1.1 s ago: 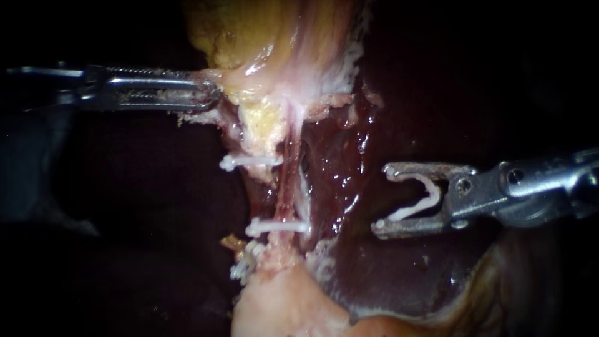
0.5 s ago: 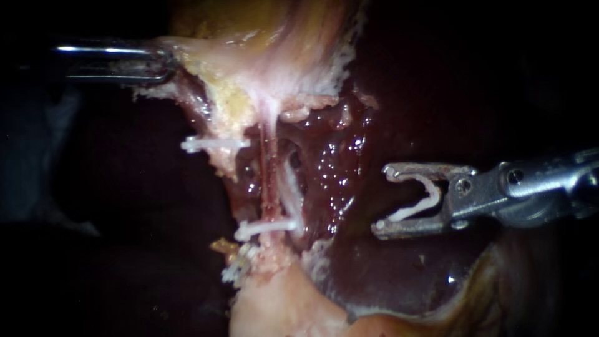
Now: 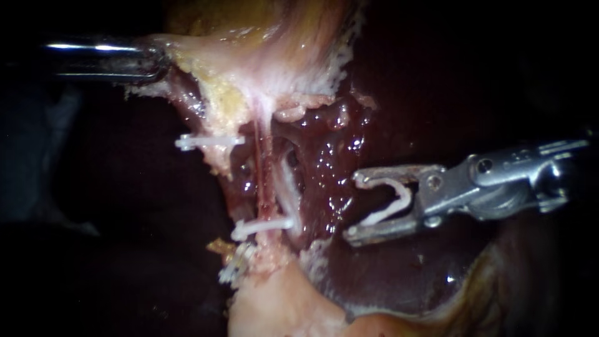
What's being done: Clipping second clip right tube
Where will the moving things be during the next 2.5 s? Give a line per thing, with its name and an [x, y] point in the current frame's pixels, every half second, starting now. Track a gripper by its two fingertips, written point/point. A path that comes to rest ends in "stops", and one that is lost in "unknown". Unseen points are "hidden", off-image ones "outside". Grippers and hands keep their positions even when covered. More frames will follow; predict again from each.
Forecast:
white surgical clip: [387, 203] [327, 206] [268, 209] [256, 220] [250, 256] [253, 248]
right gripper: [354, 177]/[343, 236] [297, 184]/[286, 238] [241, 192]/[228, 241] [223, 208]/[214, 253] [208, 244]/[212, 294] [209, 251]/[210, 265]

